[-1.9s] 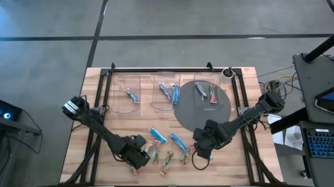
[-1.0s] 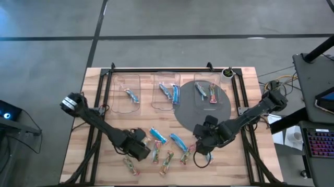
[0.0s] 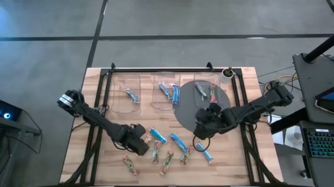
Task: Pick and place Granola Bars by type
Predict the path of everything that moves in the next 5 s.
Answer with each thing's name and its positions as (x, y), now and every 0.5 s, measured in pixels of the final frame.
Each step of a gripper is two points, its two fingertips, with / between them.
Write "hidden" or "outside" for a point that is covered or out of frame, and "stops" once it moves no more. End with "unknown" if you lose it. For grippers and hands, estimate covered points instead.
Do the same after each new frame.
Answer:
green and orange granola bar: (144, 146) (144, 146) (144, 145) (134, 110) (125, 88) (130, 93) (133, 95) (136, 96) stops
robot's left gripper: (139, 140)/(142, 142) (141, 145)/(144, 148) (142, 145)/(142, 145) (131, 100)/(131, 100) (126, 88)/(126, 88) (131, 97)/(131, 97) (130, 92)/(133, 92) (145, 109)/(146, 111) (154, 129)/(154, 132) (156, 131)/(155, 135) (157, 131)/(156, 136)
robot's right gripper: (197, 122)/(200, 116) (195, 121)/(199, 115) (195, 121)/(199, 115) (196, 121)/(199, 115) (195, 120)/(200, 115) (195, 120)/(200, 114) (196, 121)/(200, 115) (196, 124)/(200, 118) (195, 124)/(199, 118) (196, 128)/(200, 122) (197, 128)/(201, 122)

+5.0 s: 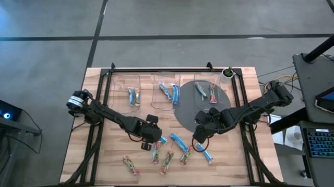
light blue granola bar: (158, 136) (158, 136) (157, 133) (153, 127) (123, 92) (124, 102) (128, 103) stops
blue and purple granola bar: (178, 142) (178, 142) (178, 142) (178, 142) (178, 142) (178, 142) (178, 142) (178, 142) (177, 142) (171, 112) (171, 95)
robot's left gripper: (157, 131)/(156, 136) (158, 131)/(156, 135) (155, 132)/(154, 136) (151, 129)/(151, 130) (122, 96)/(124, 96) (123, 98)/(126, 99) (130, 93)/(133, 95) (125, 94)/(129, 96) (124, 95)/(128, 98) (118, 97)/(122, 99) (125, 106)/(128, 107)
robot's right gripper: (197, 128)/(201, 122) (197, 128)/(202, 123) (197, 128)/(202, 123) (196, 127)/(200, 122) (193, 126)/(198, 121) (189, 129)/(193, 124) (182, 141)/(185, 136) (178, 146)/(182, 141) (176, 143)/(179, 141) (169, 115)/(169, 115) (167, 91)/(170, 90)

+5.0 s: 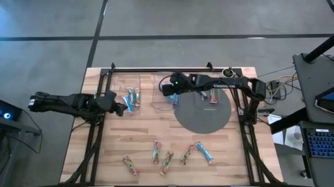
blue and purple granola bar: (171, 95) (160, 101) stops
green and blue granola bar with pink ends: (131, 165) (131, 165) (131, 165) (131, 165) (131, 165) (131, 165) (130, 165) (131, 165) (131, 164) (133, 156) (146, 129)
robot's left gripper: (125, 106)/(128, 107) (130, 107)/(132, 108) (129, 137)/(128, 142) (125, 157)/(122, 161) (130, 163)/(127, 168) (130, 162)/(128, 166) (127, 157)/(124, 162) (130, 161)/(127, 166) (131, 159)/(129, 163) (131, 155)/(130, 156) (145, 126)/(145, 128)
robot's right gripper: (167, 91)/(170, 90) (176, 108)/(182, 104) (185, 132)/(191, 128) (184, 140)/(190, 137) (184, 141)/(190, 137) (184, 141)/(190, 138) (189, 146)/(195, 142) (189, 146)/(194, 142) (188, 145)/(194, 141) (181, 144)/(186, 139) (160, 133)/(165, 131)

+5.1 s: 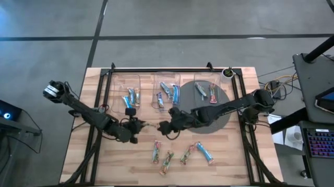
green and blue granola bar with pink ends: (149, 124) (150, 121) (152, 121) (154, 120) (163, 114) (190, 101) (203, 93) (201, 94) (201, 96) stops
robot's left gripper: (146, 122)/(146, 124) (149, 119)/(149, 121) (151, 119)/(151, 121) (152, 119)/(153, 121) (145, 119)/(145, 123) (138, 121)/(139, 124) (142, 128)/(143, 131) (147, 136)/(148, 139) (149, 141)/(150, 144) (151, 145)/(152, 147) (150, 146)/(152, 147)
robot's right gripper: (159, 130)/(164, 129) (157, 123)/(163, 123) (157, 120)/(162, 119) (158, 119)/(161, 119) (160, 118)/(161, 118) (197, 101)/(199, 101) (211, 93)/(213, 93) (206, 96)/(211, 95) (200, 113)/(209, 110) (187, 130)/(194, 128) (190, 129)/(196, 124)

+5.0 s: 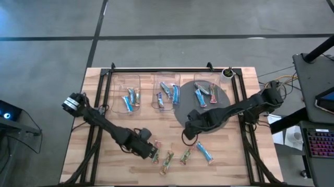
green and red granola bar: (156, 152) (156, 152) hidden hidden hidden hidden hidden (159, 149) (162, 146) (166, 143) (169, 140)
robot's left gripper: (150, 146)/(152, 147) (153, 155)/(156, 157) (155, 156)/(158, 157) (157, 156)/(161, 157) (155, 155)/(160, 157) (153, 154)/(159, 155) (154, 155)/(157, 156) (158, 151)/(159, 153) (166, 141)/(166, 144) (171, 138)/(172, 140) (171, 137)/(172, 139)
robot's right gripper: (190, 129)/(196, 124) (192, 130)/(197, 124) (192, 130)/(196, 124) (192, 130)/(196, 124) (194, 130)/(197, 124) (193, 130)/(197, 124) (186, 138)/(189, 132) (173, 140)/(174, 135) stops

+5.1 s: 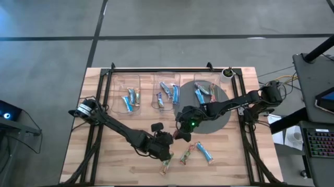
green and red granola bar: (170, 139) (170, 139) (170, 139) (174, 130) (191, 101) (213, 89) (210, 93) (209, 96) (208, 100) (207, 102) (207, 102)
robot's left gripper: (171, 137)/(172, 139) (171, 137)/(172, 140) (172, 137)/(172, 140) (159, 136)/(162, 140) (142, 148)/(146, 151) (140, 147)/(144, 150) (141, 148)/(144, 150) (142, 148)/(145, 151) (149, 156)/(151, 160) (153, 162)/(156, 165) (154, 166)/(156, 169)
robot's right gripper: (175, 139)/(176, 136) (175, 138)/(176, 135) (175, 136)/(175, 135) (174, 133)/(175, 132) (196, 100)/(197, 99) (214, 88)/(216, 88) (209, 88)/(212, 87) (201, 108)/(206, 104) (198, 133)/(202, 129) (184, 145)/(187, 142) (175, 156)/(178, 152)

